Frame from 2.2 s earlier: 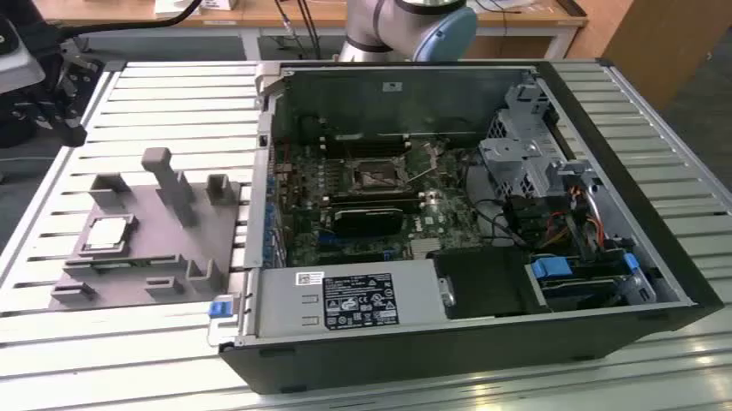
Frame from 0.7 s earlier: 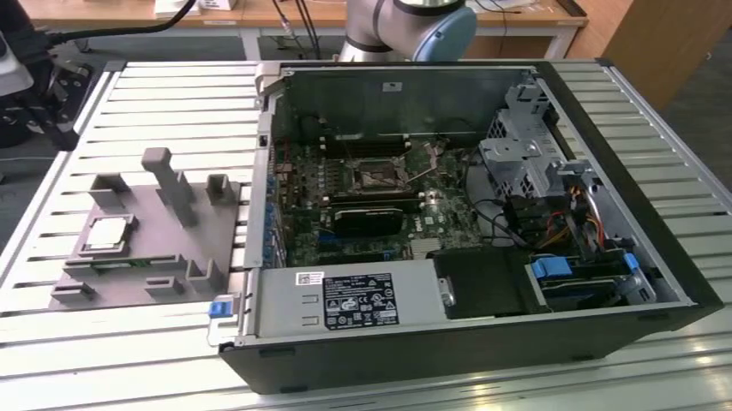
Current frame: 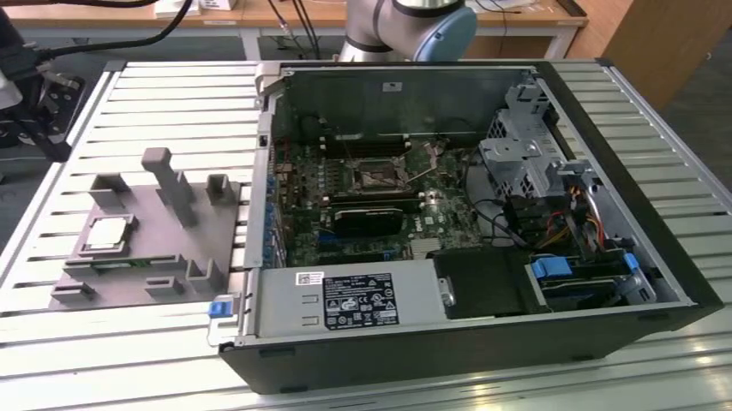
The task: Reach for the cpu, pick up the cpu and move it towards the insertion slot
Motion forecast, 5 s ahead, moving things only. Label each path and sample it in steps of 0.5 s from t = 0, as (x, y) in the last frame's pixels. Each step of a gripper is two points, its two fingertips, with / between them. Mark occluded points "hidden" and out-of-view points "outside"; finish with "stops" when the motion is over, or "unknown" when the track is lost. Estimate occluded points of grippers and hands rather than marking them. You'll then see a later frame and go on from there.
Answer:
gripper: (67, 157)/(67, 157) (73, 165)/(62, 166) (81, 170)/(52, 171) (88, 174)/(39, 176) (91, 178)/(36, 181) (93, 183)/(40, 186) (95, 188)/(42, 190) (101, 192)/(40, 194) (105, 196)/(42, 198) (108, 200)/(47, 202) (111, 204)/(51, 207)

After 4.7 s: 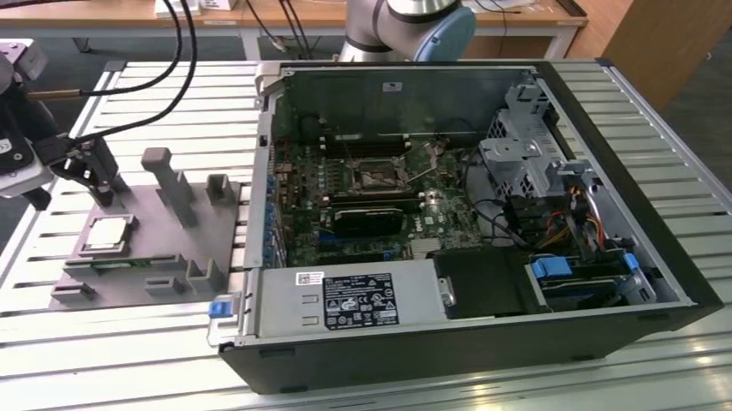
gripper: (109, 202)/(48, 204) (113, 206)/(53, 209) (116, 211)/(57, 213) (120, 215)/(62, 218) (123, 219)/(66, 222) (126, 223)/(70, 225) (128, 225)/(72, 227) (129, 225)/(75, 227) (131, 227)/(77, 229) stops

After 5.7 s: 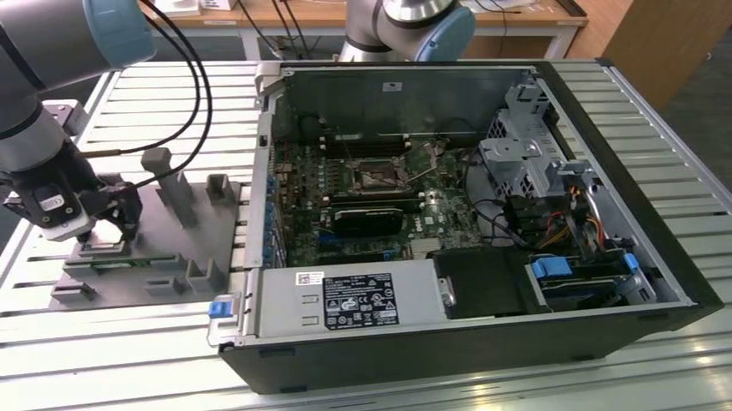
silver square CPU: (106, 233) (106, 232) (104, 230) (97, 221) (91, 213) (81, 203) (72, 193) (63, 182) (51, 168) (39, 154) (28, 141)
gripper: (134, 233)/(84, 235) (128, 234)/(92, 236) (126, 230)/(91, 232) (122, 223)/(85, 225) (115, 215)/(77, 217) (109, 206)/(69, 207) (101, 196)/(60, 197) (92, 185)/(50, 186) (83, 173)/(38, 174) (73, 159)/(26, 160) (63, 147)/(15, 147)

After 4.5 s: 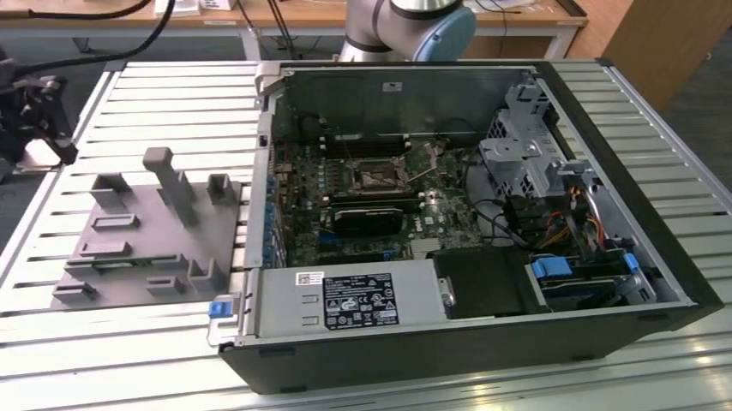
silver square CPU: (39, 154) (28, 141) (19, 130) (15, 122) (26, 121) (40, 120) (56, 119) (72, 120) (88, 120) (99, 117) (102, 108)
gripper: (73, 159)/(26, 160) (63, 147)/(15, 147) (54, 135)/(4, 135) (52, 128)/(0, 128) (65, 127)/(14, 128) (81, 127)/(30, 127) (95, 127)/(45, 127) (108, 129)/(58, 129) (124, 130)/(75, 130) (141, 129)/(93, 129) (144, 119)/(95, 119)

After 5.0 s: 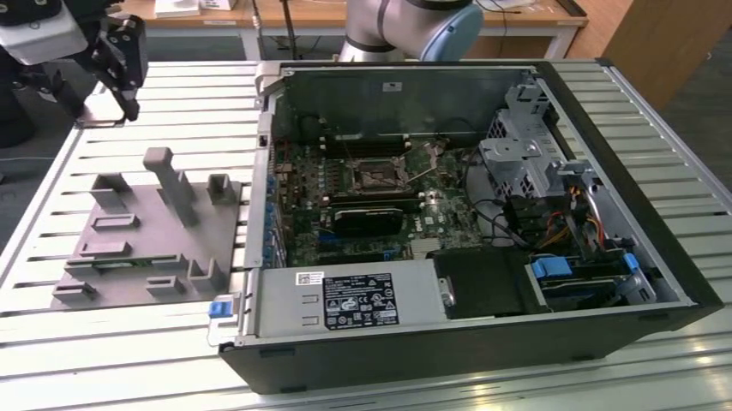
silver square CPU: (102, 108) (125, 108) (147, 107) (170, 107) (192, 107) (209, 106) (225, 103) (240, 102) (256, 101) (271, 100) (286, 99)
gripper: (144, 119)/(95, 119) (167, 118)/(119, 118) (191, 118)/(144, 118) (214, 118)/(168, 118) (236, 117)/(190, 117) (251, 116)/(205, 116) (266, 115)/(222, 115) (282, 114)/(239, 114) (297, 113)/(254, 113) (311, 112)/(269, 111) (325, 111)/(284, 110)

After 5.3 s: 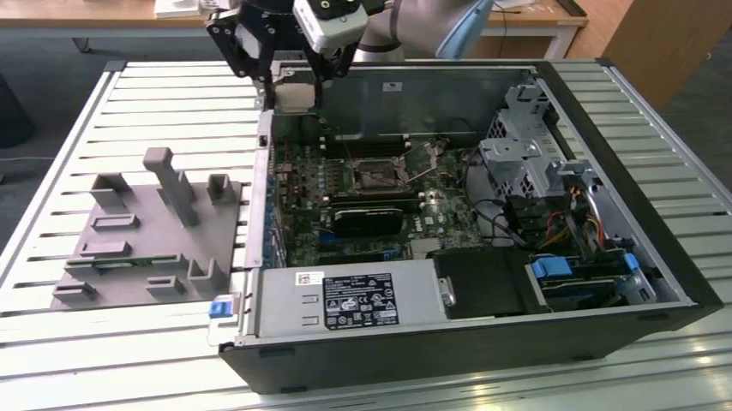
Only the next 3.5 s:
silver square CPU: (295, 98) (309, 97) (322, 95) (335, 93) (345, 91) (352, 87) (358, 82) (363, 78)
gripper: (334, 110)/(293, 109) (347, 108)/(306, 107) (360, 106)/(320, 106) (372, 105)/(333, 105) (381, 103)/(342, 103) (388, 100)/(350, 99) (393, 94)/(355, 93) (398, 89)/(360, 88)

